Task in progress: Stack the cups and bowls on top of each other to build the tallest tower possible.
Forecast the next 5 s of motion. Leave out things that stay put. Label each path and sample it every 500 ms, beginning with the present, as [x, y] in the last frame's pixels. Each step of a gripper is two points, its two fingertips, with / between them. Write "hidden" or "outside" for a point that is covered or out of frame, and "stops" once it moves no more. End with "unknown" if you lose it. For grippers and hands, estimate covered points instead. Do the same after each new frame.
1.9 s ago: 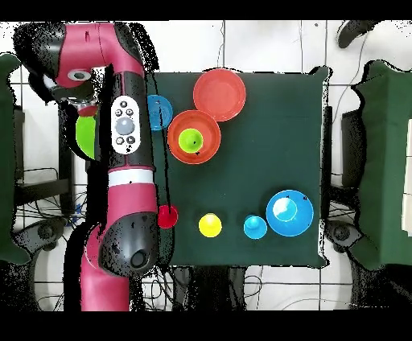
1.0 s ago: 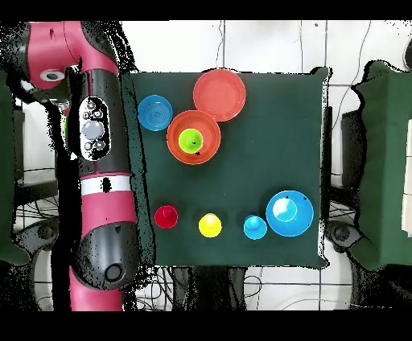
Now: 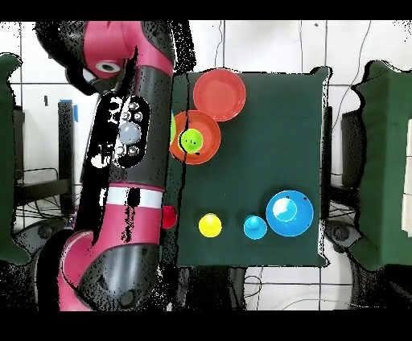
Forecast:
large green bowl: [145, 127] hidden hidden hidden hidden hidden hidden [169, 133] [171, 133] stops
gripper: [141, 104]/[141, 104] [165, 102]/[165, 102] [166, 111]/[166, 111] [164, 116]/[164, 116] [160, 115]/[160, 115] [157, 114]/[157, 114] [158, 113]/[158, 113] [164, 114]/[164, 114] [165, 115]/[165, 115] [166, 114]/[166, 114] [170, 115]/[170, 115]

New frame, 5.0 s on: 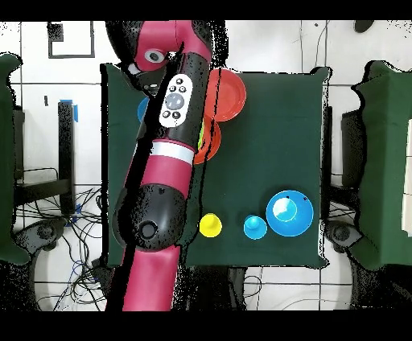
large green bowl: [174, 134] [174, 134] [178, 133] hidden [187, 131] [183, 136] [177, 140] [182, 140] [185, 140] [188, 140] [191, 141]
gripper: [170, 115]/[170, 115] [170, 115]/[170, 115] [174, 115]/[174, 115] [179, 115]/[179, 115] [181, 115]/[181, 115] [175, 122]/[175, 122] [171, 125]/[171, 125] [177, 127]/[177, 127] [178, 129]/[178, 129] [180, 127]/[180, 127] [183, 128]/[183, 128]

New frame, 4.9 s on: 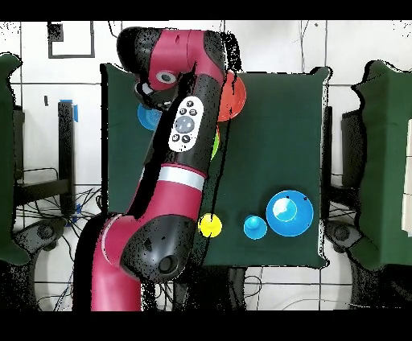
large green bowl: [191, 141] [191, 141] [191, 142] [190, 142] [188, 141] [187, 140] [187, 140] [186, 139] [184, 136] stops
gripper: [183, 128]/[183, 128] [183, 129]/[183, 129] [183, 129]/[183, 129] [182, 129]/[182, 129] [180, 129]/[180, 129] [178, 129]/[178, 129] [178, 129]/[178, 129] [177, 128]/[177, 128] [174, 123]/[174, 123] stops

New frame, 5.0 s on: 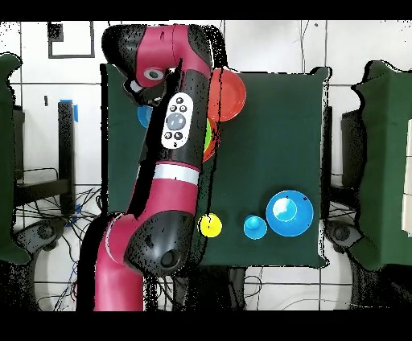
gripper: [174, 121]/[174, 121] [177, 120]/[177, 120] [178, 121]/[178, 121] [178, 121]/[178, 121] [177, 122]/[177, 122] [177, 122]/[177, 123] [174, 118]/[181, 127] [174, 118]/[181, 127] [175, 118]/[181, 126] [175, 114]/[181, 122] [174, 103]/[181, 112]

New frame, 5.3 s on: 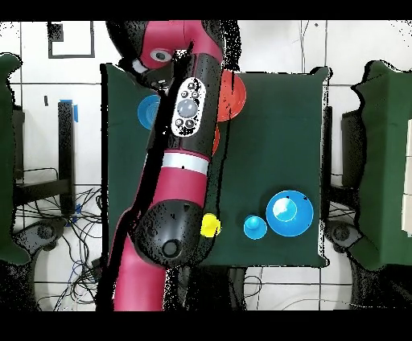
gripper: [173, 100]/[180, 109] [167, 96]/[174, 105] [162, 94]/[168, 103] [154, 92]/[161, 101] [148, 80]/[154, 90] [151, 69]/[157, 80] [154, 72]/[160, 82] [155, 76]/[160, 86] [149, 84]/[154, 94] [134, 97]/[138, 107] [134, 104]/[137, 114]

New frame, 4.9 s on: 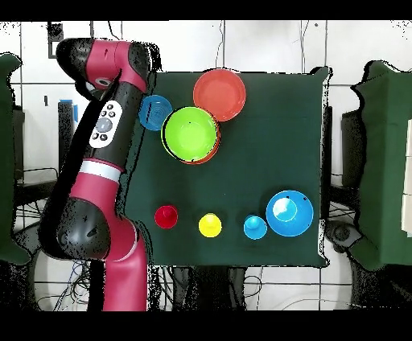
gripper: [132, 104]/[136, 114] [137, 104]/[140, 114] [113, 110]/[116, 121] [92, 108]/[95, 121] [97, 126]/[99, 141] [113, 141]/[115, 157] [155, 152]/[155, 168] [183, 169]/[182, 184] [179, 182]/[180, 197] [184, 194]/[185, 209] [198, 202]/[198, 217]

